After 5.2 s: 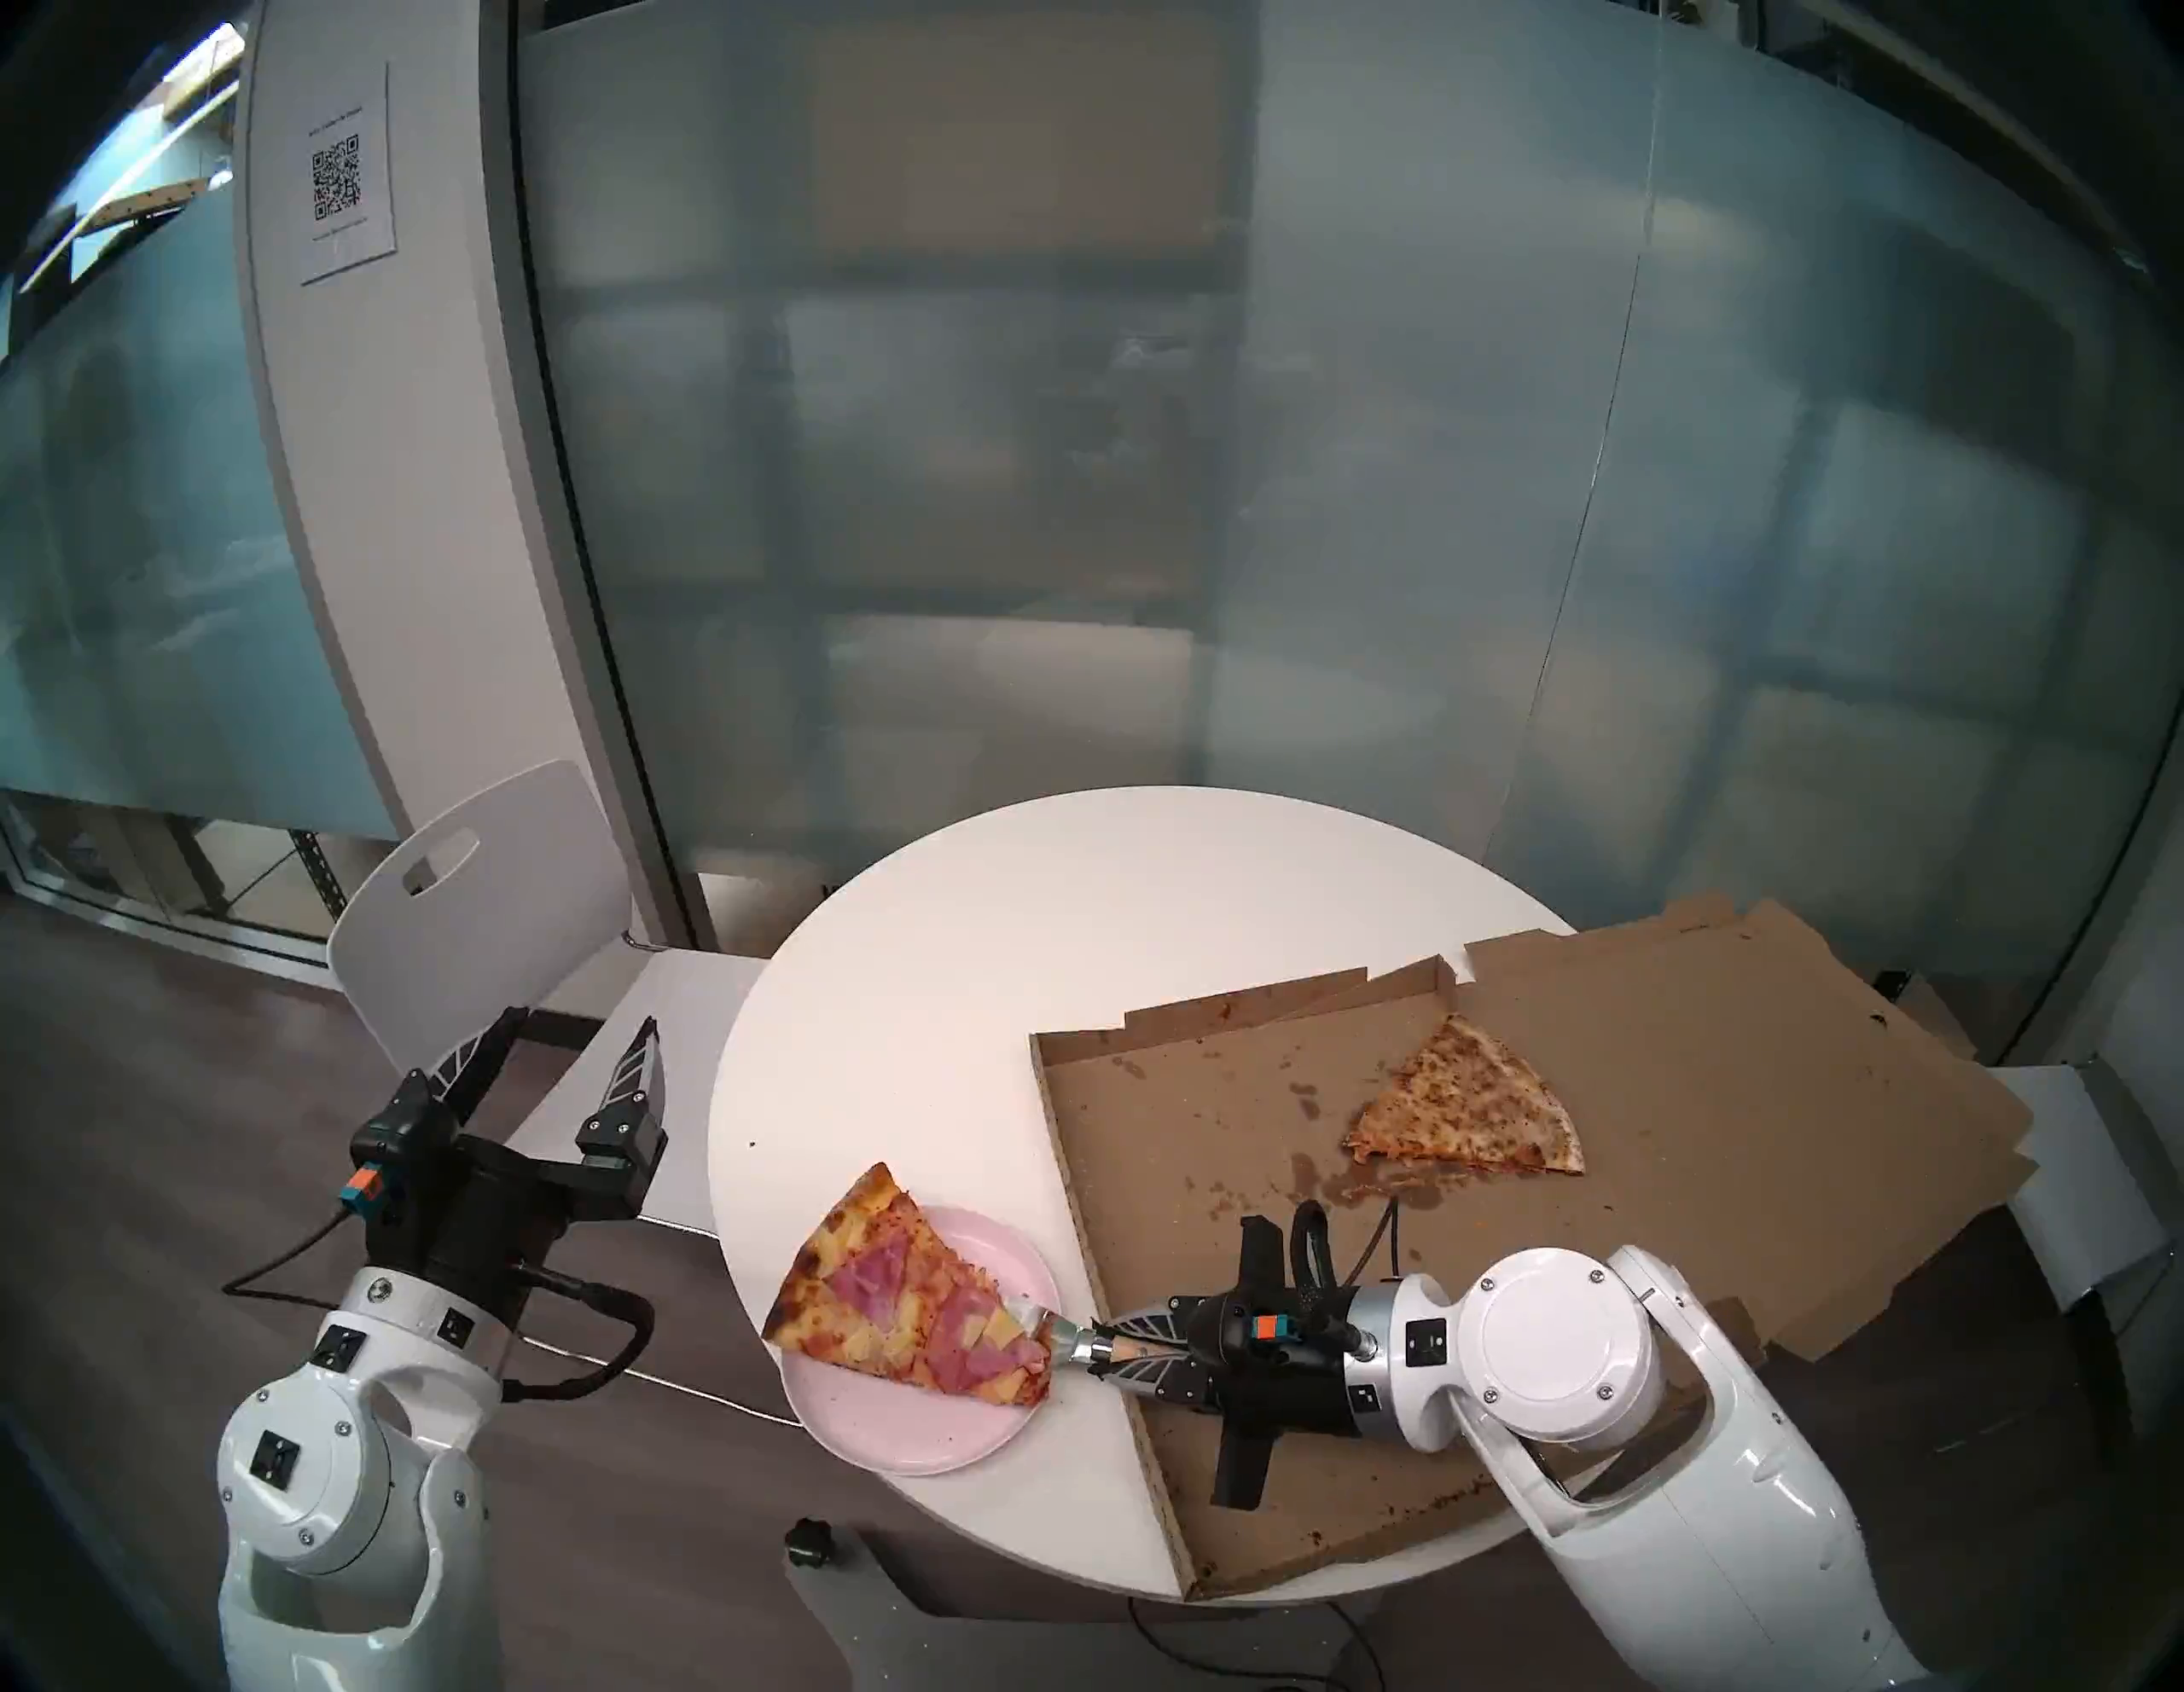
metal spatula with wooden handle: [1051, 1341] [1048, 1310] [1058, 1283] [1067, 1256] [1081, 1219] [1120, 1184] [1210, 1200] [1322, 1243] [1393, 1295] [1441, 1350] [1450, 1362]
robot's left gripper: [525, 1019]/[648, 1026] [526, 1019]/[650, 1027] [525, 1018]/[649, 1026] [525, 1024]/[649, 1032] [525, 1028]/[650, 1037] [533, 1027]/[659, 1038] [601, 1015]/[728, 1032] [699, 1002]/[827, 1025] [768, 1016]/[897, 1044] [780, 1035]/[910, 1066] [786, 1047]/[916, 1078]
robot's right gripper: [1107, 1343]/[1105, 1359] [1110, 1317]/[1107, 1333] [1108, 1303]/[1106, 1319] [1121, 1270]/[1118, 1285] [1134, 1232]/[1130, 1248] [1173, 1201]/[1168, 1216] [1256, 1211]/[1250, 1225] [1382, 1267]/[1376, 1281] [1471, 1329]/[1464, 1343] [1511, 1389]/[1503, 1402] [1515, 1395]/[1508, 1407]

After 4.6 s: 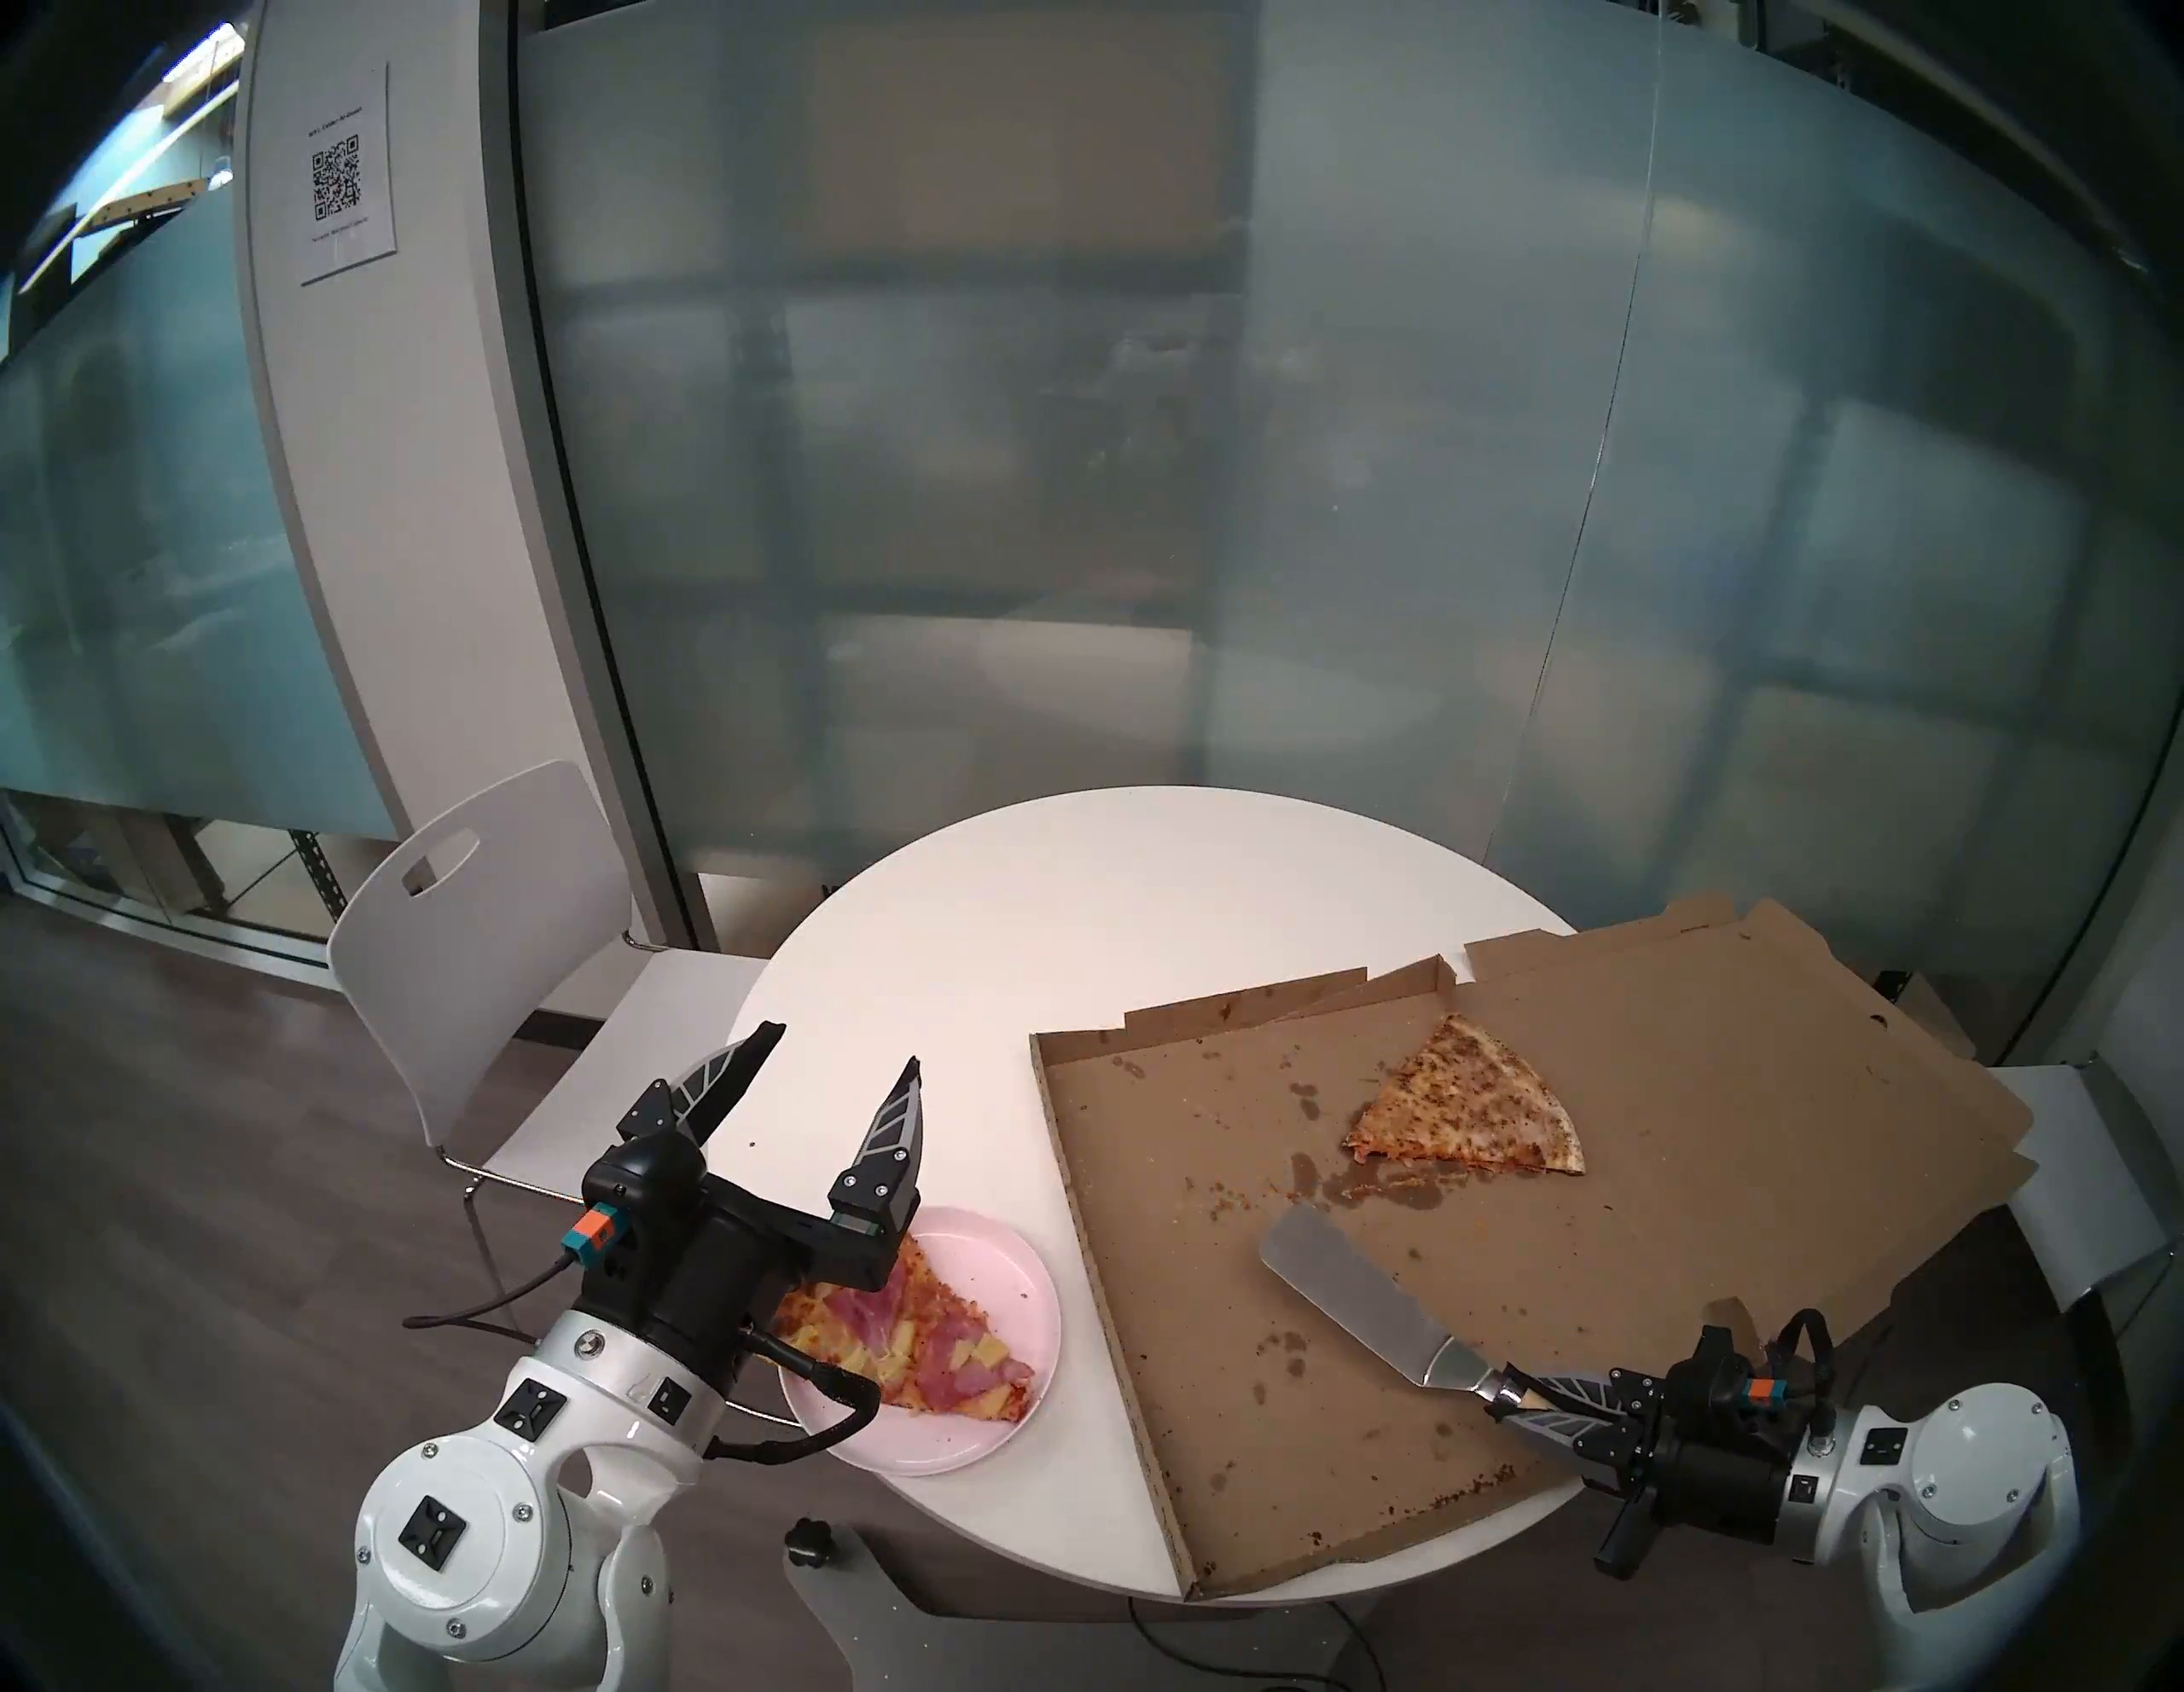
robot's right gripper: [1514, 1393]/[1507, 1405] [1512, 1397]/[1505, 1410] [1505, 1395]/[1498, 1407] [1502, 1385]/[1492, 1400] [1512, 1376]/[1494, 1406] [1513, 1366]/[1486, 1413] [1548, 1294]/[1495, 1373] [1657, 1187]/[1583, 1256] [1699, 1142]/[1610, 1197] [1709, 1125]/[1619, 1171] [1712, 1121]/[1622, 1166]

